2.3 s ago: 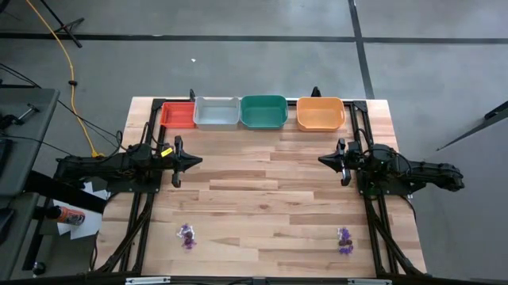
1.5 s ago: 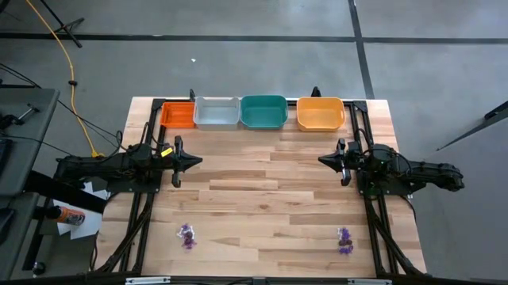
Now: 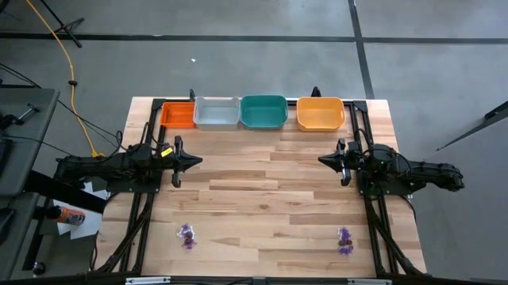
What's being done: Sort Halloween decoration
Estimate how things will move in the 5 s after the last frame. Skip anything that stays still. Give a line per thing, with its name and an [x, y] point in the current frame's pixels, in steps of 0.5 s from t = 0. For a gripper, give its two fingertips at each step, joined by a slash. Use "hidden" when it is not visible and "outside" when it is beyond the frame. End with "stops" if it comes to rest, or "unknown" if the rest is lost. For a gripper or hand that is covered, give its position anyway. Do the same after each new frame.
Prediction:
robot's right gripper: [318, 159]/[318, 159] [318, 159]/[318, 159] [318, 159]/[318, 159] [322, 151]/[322, 151] [328, 131]/[328, 131] [324, 203]/[327, 201] [331, 231]/[337, 232] [334, 231]/[340, 231] stops

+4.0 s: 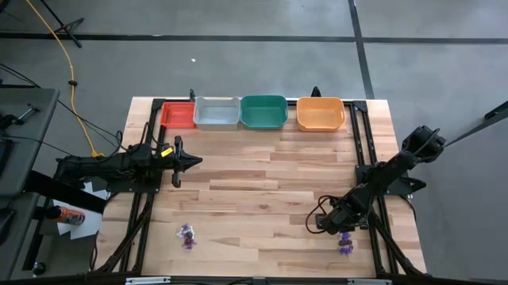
robot's right gripper: [333, 231]/[340, 232] [333, 229]/[340, 230] [335, 230]/[342, 230] [335, 231]/[342, 231] [336, 233]/[338, 233] [325, 223]/[325, 223] [285, 197]/[285, 197] [278, 139]/[278, 139] [305, 110]/[305, 110] [311, 119]/[311, 119] [309, 122]/[313, 122]

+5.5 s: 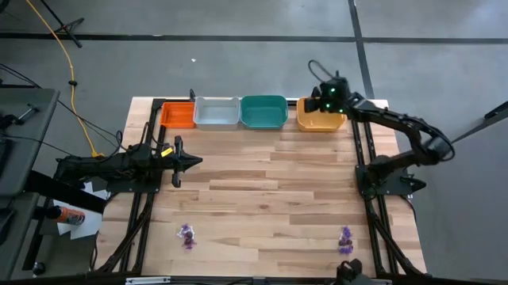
small clear vial: [180, 234] [180, 234] [180, 234] [180, 234] [180, 234] hidden hidden hidden hidden hidden [212, 174]
small clear vial: [190, 229] [190, 229] [190, 229] [190, 229] [190, 229] [190, 229] [198, 227] [205, 225] [214, 225] [224, 224] [234, 223]
small dark ornament: [189, 235] [189, 235] [189, 235] [189, 235] [189, 235] [189, 235] [198, 237] [207, 238] stops
robot's left gripper: [202, 161]/[202, 161] [202, 161]/[202, 161] [201, 158]/[201, 158] [205, 155]/[205, 157] [183, 218]/[181, 225] [176, 238]/[173, 246] [179, 233]/[176, 241] [178, 234]/[176, 241] [179, 235]/[179, 236] [178, 231]/[178, 231] [215, 168]/[215, 168]
robot's right gripper: [302, 101]/[308, 100] [279, 140]/[278, 138] [271, 159]/[271, 159] [275, 146]/[275, 146] [281, 153]/[281, 153] [282, 157]/[282, 157] [282, 157]/[282, 157] [282, 157]/[282, 157] [283, 158]/[283, 158] [283, 159]/[283, 159] [280, 146]/[280, 146]

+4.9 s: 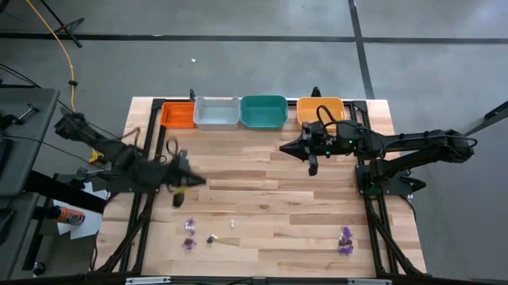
small clear vial: [206, 180] [240, 149] [249, 138] [254, 131] hidden hidden hidden [306, 118] stops
small clear vial: [232, 223] [242, 223] [252, 224] [262, 224] [272, 225] [281, 226] [289, 228] [293, 229] stops
robot's left gripper: [208, 179]/[208, 179] [241, 149]/[241, 149] [254, 136]/[254, 136] [267, 123]/[267, 123] [303, 108]/[303, 108] [308, 111]/[308, 112] [304, 108]/[308, 114] [275, 84]/[277, 90] [241, 132]/[241, 132] [226, 136]/[226, 137] [226, 136]/[226, 137]
robot's right gripper: [280, 148]/[280, 148] [280, 142]/[280, 142] [280, 136]/[280, 136] [284, 119]/[284, 119] [294, 102]/[294, 102] [294, 100]/[294, 100] [294, 100]/[294, 100] [305, 96]/[305, 96] [291, 131]/[291, 131] [292, 198]/[292, 196] [296, 246]/[301, 245]

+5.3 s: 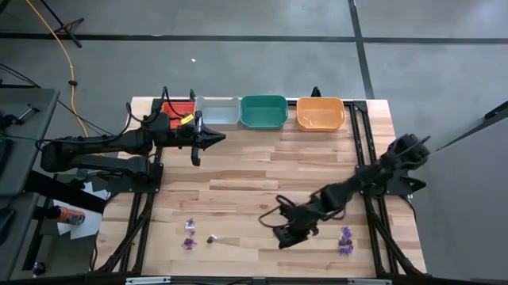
robot's left gripper: [226, 137]/[226, 137] [226, 140]/[226, 140] [226, 140]/[226, 140] [226, 140]/[226, 140] [226, 140]/[226, 140] [226, 140]/[226, 140] [224, 147]/[224, 147] [225, 143]/[225, 143] [225, 132]/[225, 132] stops
robot's right gripper: [282, 248]/[288, 247] [290, 233]/[297, 232] [290, 229]/[297, 229] [293, 228]/[300, 228] [296, 229]/[299, 229] [297, 229]/[297, 229] [290, 215]/[290, 215] [272, 179]/[272, 179] [270, 148]/[270, 148] [267, 143]/[267, 143] [267, 139]/[267, 139]

